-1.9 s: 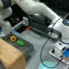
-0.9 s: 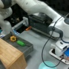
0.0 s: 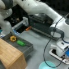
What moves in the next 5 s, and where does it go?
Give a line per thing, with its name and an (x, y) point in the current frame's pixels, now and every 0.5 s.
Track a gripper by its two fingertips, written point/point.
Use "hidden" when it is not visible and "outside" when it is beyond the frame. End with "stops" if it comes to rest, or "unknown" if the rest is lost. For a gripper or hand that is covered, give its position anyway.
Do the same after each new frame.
gripper: (64, 56)/outside (64, 56)/outside (67, 54)/outside (68, 54)/(68, 54) (68, 54)/(68, 54) (68, 53)/(68, 53) (66, 54)/outside (64, 55)/outside (64, 55)/outside (63, 53)/outside (63, 52)/outside

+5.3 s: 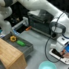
gripper: (62, 52)/outside (62, 51)/outside (61, 51)/(68, 47) (61, 52)/(68, 48) (60, 52)/(67, 48) (60, 52)/(67, 48) (60, 52)/(67, 48) (60, 52)/(67, 48) (61, 52)/(66, 49) (62, 51)/(65, 49) (62, 50)/(65, 49)

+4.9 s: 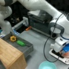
orange toy carrot: (63, 52) (62, 50) (60, 48) (59, 45) (57, 43) (55, 40) (53, 38) (49, 38) (38, 32) (27, 30) (20, 29)
gripper: (62, 51)/(65, 49) (61, 50)/(64, 48) (59, 49)/(61, 47) (58, 47)/(60, 45) (55, 42)/(57, 39) (53, 40)/(54, 38) (51, 39)/(52, 36) (49, 40)/(47, 37) (39, 34)/(37, 31) (25, 30)/(23, 28) (22, 30)/(20, 29)

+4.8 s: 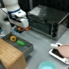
orange toy carrot: (20, 29) (21, 30) (22, 32) (21, 36) (20, 40) (20, 42) (21, 43) (22, 45) (24, 47) stops
gripper: (22, 30)/(19, 29) (24, 31)/(21, 30) (25, 34)/(22, 33) (23, 40)/(20, 39) (22, 42)/(19, 41) (23, 44)/(20, 43) (23, 45)/(20, 43) (24, 45)/(20, 43) (26, 46)/(19, 42) (25, 44)/(19, 40) (25, 40)/(21, 35)

